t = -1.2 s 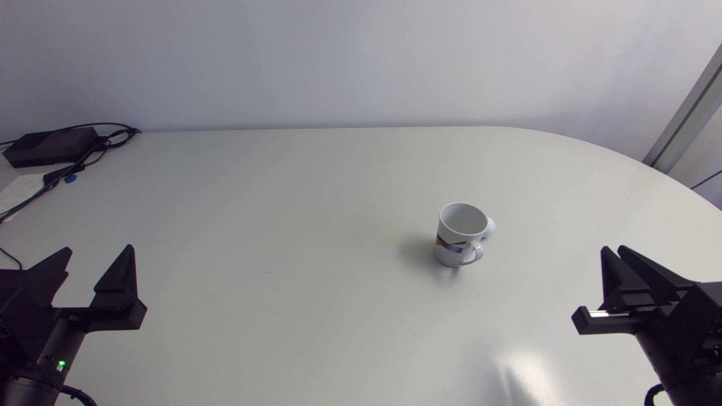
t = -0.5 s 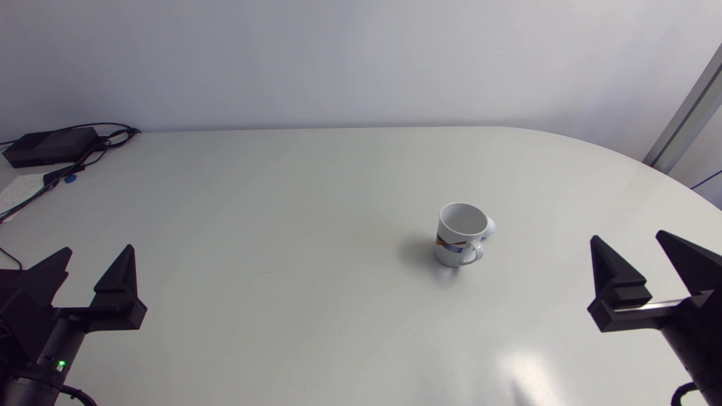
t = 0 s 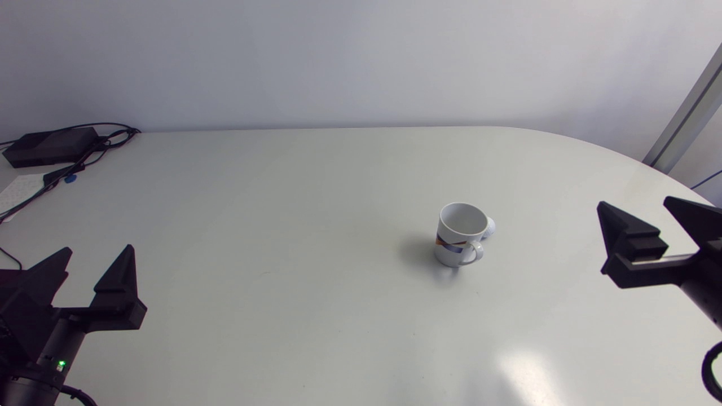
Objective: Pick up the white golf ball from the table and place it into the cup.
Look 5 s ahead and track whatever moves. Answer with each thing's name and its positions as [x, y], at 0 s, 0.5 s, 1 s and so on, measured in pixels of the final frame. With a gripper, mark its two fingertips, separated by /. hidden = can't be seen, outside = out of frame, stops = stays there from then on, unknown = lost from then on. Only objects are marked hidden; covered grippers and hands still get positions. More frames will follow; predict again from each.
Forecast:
robot's right gripper: [591, 209]/[662, 204] [570, 193]/[631, 196] [547, 178]/[593, 195] [531, 182]/[569, 208] [522, 183]/[560, 203] [495, 190]/[532, 207] [483, 203]/[522, 215] [473, 205]/[513, 214] [469, 214]/[509, 222] [465, 225]/[505, 231] [465, 231]/[505, 235]

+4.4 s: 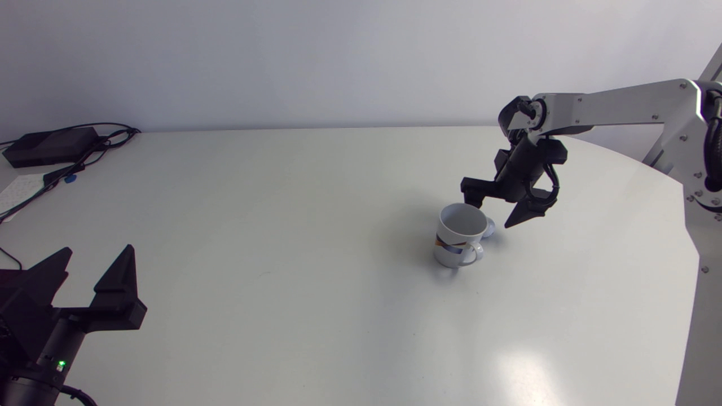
white golf ball: [485, 227] [487, 227] [491, 227] [496, 227] [495, 222] hidden hidden hidden [466, 224] [469, 229] hidden
robot's right gripper: [467, 223]/[507, 230] [464, 229]/[504, 234] [473, 227]/[506, 229] [478, 233]/[505, 235] [481, 234]/[505, 235] [485, 223]/[506, 224] [476, 180]/[500, 180] [455, 224]/[480, 221] [450, 231]/[473, 227] [448, 229]/[483, 224] [457, 191]/[505, 186]

